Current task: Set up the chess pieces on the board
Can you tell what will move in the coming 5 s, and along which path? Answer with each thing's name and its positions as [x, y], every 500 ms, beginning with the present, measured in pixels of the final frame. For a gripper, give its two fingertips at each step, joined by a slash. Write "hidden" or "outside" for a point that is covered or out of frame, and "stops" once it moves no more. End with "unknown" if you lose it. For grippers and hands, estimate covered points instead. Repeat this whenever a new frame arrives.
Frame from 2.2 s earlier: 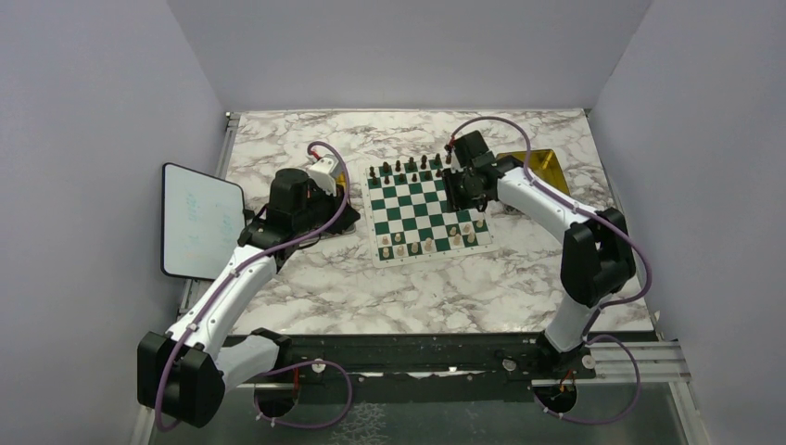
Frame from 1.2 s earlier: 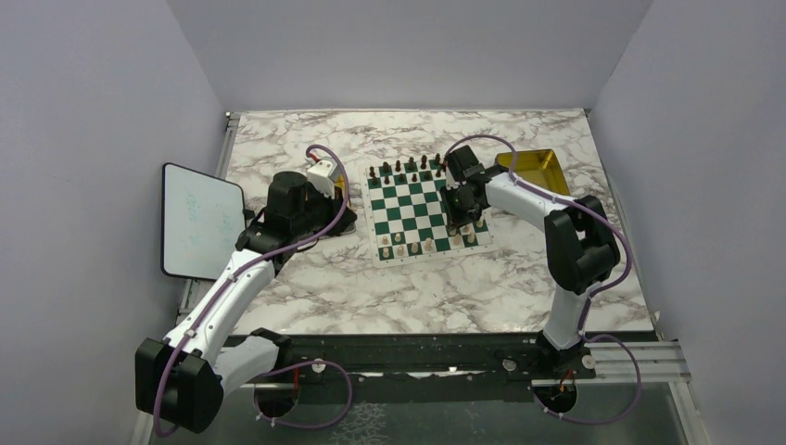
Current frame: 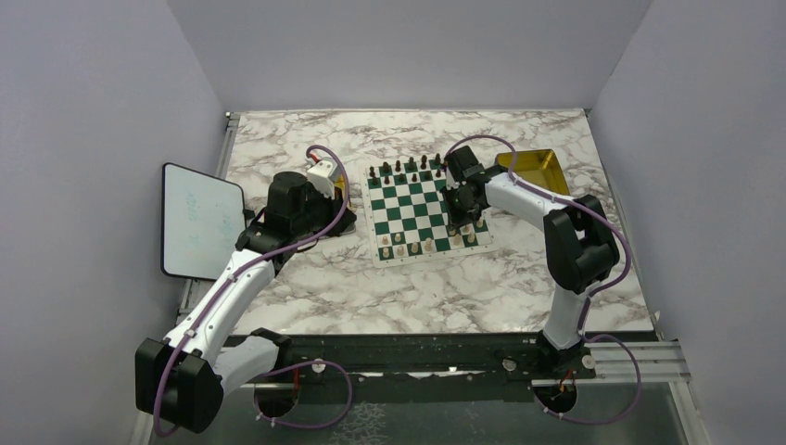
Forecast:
robot's left gripper: [354, 215]/[356, 216] [354, 215]/[356, 216] [354, 215]/[356, 216] [360, 218]/[362, 219] [377, 225]/[378, 226] [384, 236]/[385, 237] [386, 239]/[387, 239] [388, 241]/[389, 241] [375, 212]/[387, 214] [370, 200]/[378, 201] [375, 205]/[382, 204]
robot's right gripper: [450, 228]/[454, 227] [451, 227]/[455, 226] [449, 227]/[457, 225] [444, 211]/[456, 208] [411, 225]/[414, 207] [396, 246]/[392, 223] [387, 250]/[381, 232] [386, 242]/[384, 236] [389, 243]/[390, 237] [378, 222]/[381, 218] [378, 221]/[381, 217]

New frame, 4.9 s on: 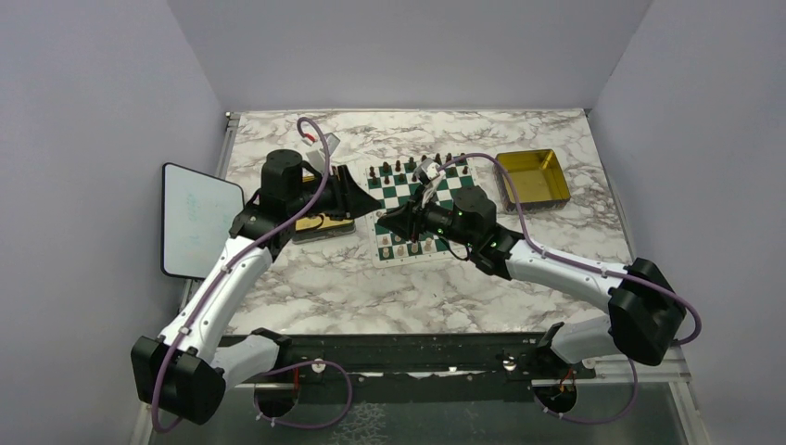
cream chess pawn: [379, 215] [379, 216] [379, 218] [386, 222] hidden hidden hidden [411, 234] stops
robot's left gripper: [374, 203]/[381, 203] [377, 210]/[383, 209] [381, 213]/[382, 213] [384, 218]/[385, 218] [398, 211]/[399, 211] [415, 225]/[416, 225] [412, 228]/[413, 228] [412, 231]/[413, 231] [413, 230]/[414, 231] [412, 233]/[417, 234] [413, 228]/[422, 231]
robot's right gripper: [378, 221]/[381, 217] [378, 221]/[381, 218] [377, 222]/[381, 218] [383, 244]/[405, 224] [427, 229]/[455, 215] [460, 227]/[491, 215] [456, 230]/[487, 219] stops

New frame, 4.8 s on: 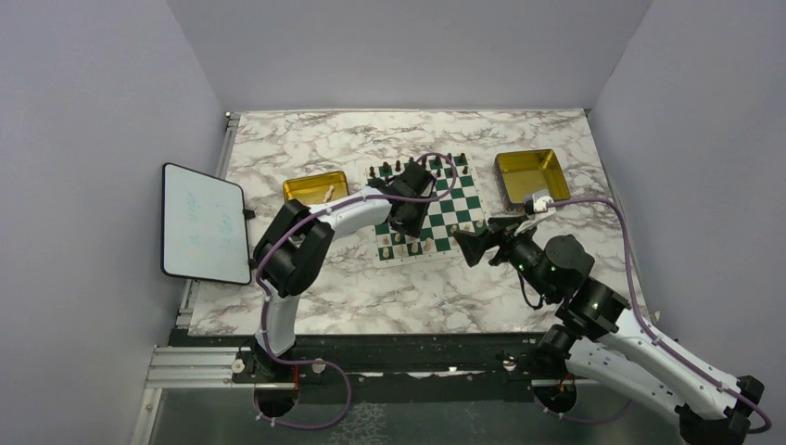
tall cream chess piece: [328, 194] [328, 194] [328, 194] [328, 194] [328, 194] [328, 194] hidden hidden hidden [394, 218] [400, 224]
robot's left gripper: [411, 234]/[418, 236] [419, 213]/[430, 217] [374, 173]/[388, 174] [329, 176]/[337, 176] [326, 189]/[331, 189] [324, 198]/[331, 198] [326, 199]/[329, 199] [328, 198]/[330, 198] [339, 201]/[341, 201] [385, 219]/[386, 220] [396, 237]/[398, 238]
robot's right gripper: [455, 231]/[487, 218] [454, 232]/[486, 219] [456, 238]/[489, 229] [452, 242]/[484, 231] [450, 243]/[480, 231] [448, 243]/[479, 231] [448, 241]/[478, 231] [438, 241]/[467, 231] [412, 228]/[439, 219] [422, 202]/[431, 201] [408, 220]/[417, 220]

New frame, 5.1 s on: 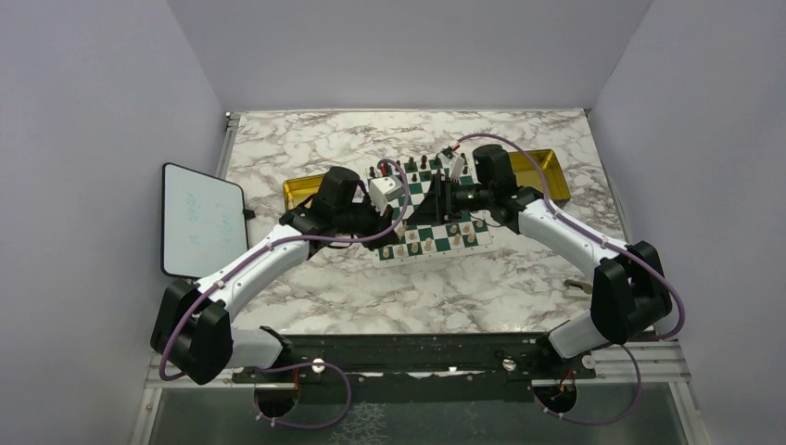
tall cream chess piece: [402, 226] [403, 227] [407, 226] [421, 219] [462, 221] [480, 235] [480, 235] [480, 236] hidden hidden hidden
robot's left gripper: [398, 238]/[400, 239] [401, 242]/[402, 243] [402, 243]/[403, 245] [397, 238]/[398, 240] [390, 233]/[391, 234] [384, 220]/[385, 221] [379, 224]/[380, 225] stops
robot's right gripper: [408, 222]/[416, 222] [407, 226]/[413, 227] [409, 229]/[410, 229] [424, 214]/[426, 215] [464, 215]/[468, 215] [486, 235]/[490, 235] stops

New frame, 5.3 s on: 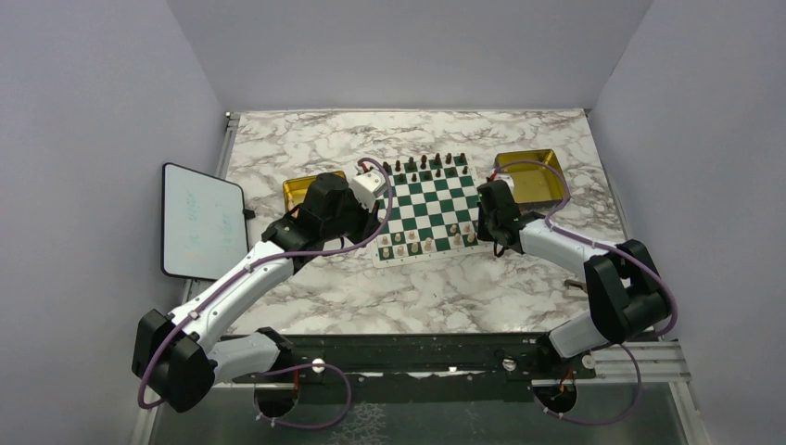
robot's right gripper: [482, 231]/[486, 231] [478, 236]/[489, 236] [479, 225]/[496, 226] [478, 222]/[488, 223] [465, 228]/[477, 227] [465, 231]/[476, 229] [466, 230]/[471, 229] [467, 233]/[472, 232] [468, 238]/[474, 237] [465, 239]/[476, 238] [464, 230]/[474, 229]

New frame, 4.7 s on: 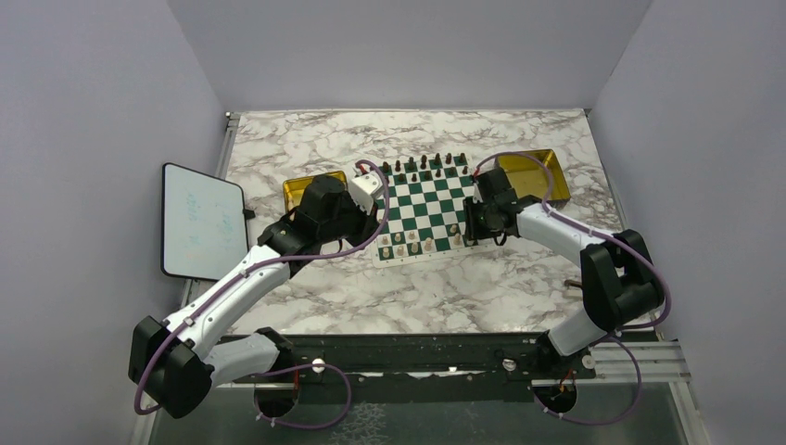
robot's right gripper: [465, 236]/[476, 235] [464, 231]/[473, 230] [465, 234]/[473, 233] [465, 236]/[472, 234] [465, 231]/[471, 230] [464, 231]/[470, 230] [465, 232]/[469, 232] [466, 230]/[469, 230] [465, 226]/[469, 226] stops

